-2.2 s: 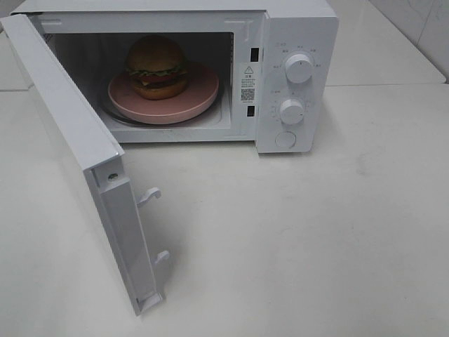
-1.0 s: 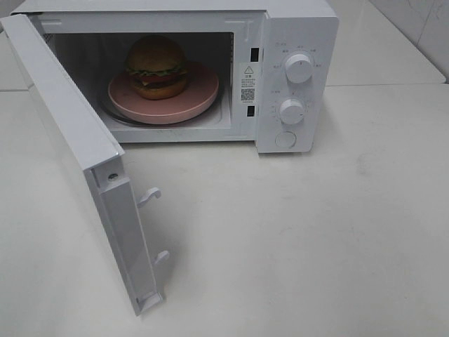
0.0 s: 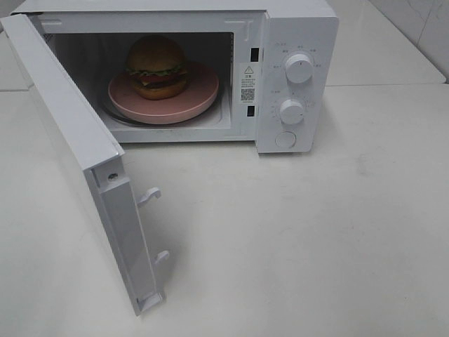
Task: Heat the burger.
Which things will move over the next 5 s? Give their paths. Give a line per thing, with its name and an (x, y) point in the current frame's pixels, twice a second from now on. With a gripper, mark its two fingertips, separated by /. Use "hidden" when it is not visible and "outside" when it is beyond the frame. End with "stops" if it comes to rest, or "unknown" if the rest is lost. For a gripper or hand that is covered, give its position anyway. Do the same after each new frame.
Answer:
white microwave door: (81, 159) (81, 159) (81, 159) (81, 159) (81, 159) (81, 159) (82, 158) (128, 112) (142, 91) (143, 86) (144, 85)
left gripper: outside outside outside outside outside outside (46, 124)/(65, 154) (107, 104)/(114, 116) (172, 77)/(178, 81) (209, 69)/(216, 72) (217, 75)/(224, 81)

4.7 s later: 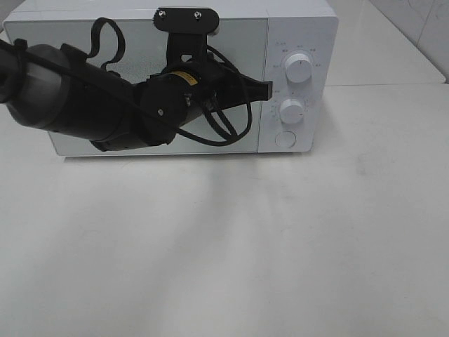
left gripper: (221, 67)/(228, 71) (204, 87)/(210, 101) (172, 119)/(177, 149) (140, 151)/(144, 197) outside outside outside outside outside outside outside

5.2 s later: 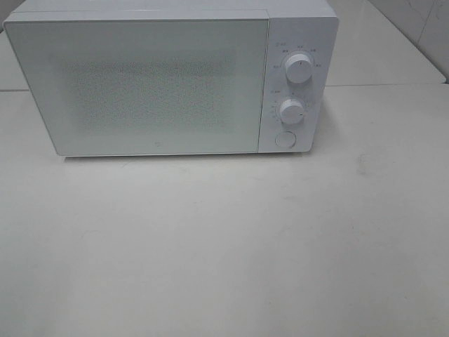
right gripper: outside outside outside (434, 65)/(439, 48) (413, 60)/(419, 45) (385, 63)/(398, 55) (361, 74)/(386, 76) (318, 121)/(341, 129) (300, 115)/(328, 121) (284, 110)/(316, 113) (276, 110)/(312, 113)

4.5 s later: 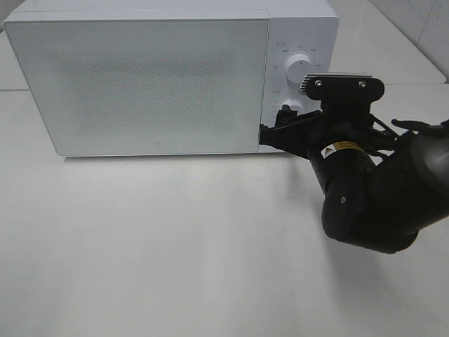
right gripper: (284, 110)/(316, 113) (277, 110)/(313, 113) (272, 110)/(311, 113) (269, 105)/(309, 108) (265, 105)/(306, 108) (265, 106)/(307, 109) (267, 107)/(308, 109) stops

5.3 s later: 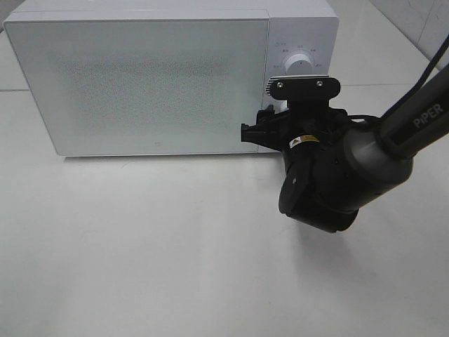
right gripper: (269, 109)/(309, 108) (272, 114)/(308, 112) (279, 113)/(304, 111) (279, 114)/(304, 111) (279, 114)/(304, 111) (279, 112)/(304, 112) (280, 109)/(303, 116) (281, 106)/(302, 118) (283, 103)/(300, 120) (286, 102)/(298, 122) (289, 100)/(295, 123)

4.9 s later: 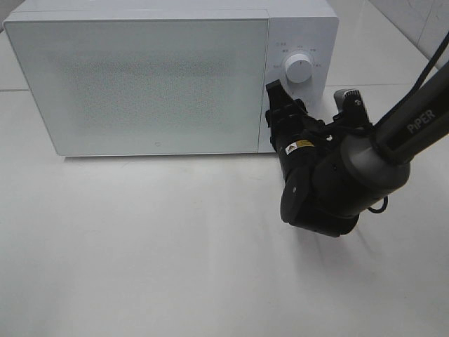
right gripper: (288, 100)/(295, 123) (291, 100)/(292, 124) (293, 100)/(290, 123) (295, 101)/(288, 123) (298, 101)/(289, 123) (306, 102)/(299, 128) (317, 98)/(319, 127) (304, 122)/(311, 136) (262, 182)/(272, 169) (288, 221)/(312, 183) (391, 249)/(408, 260)

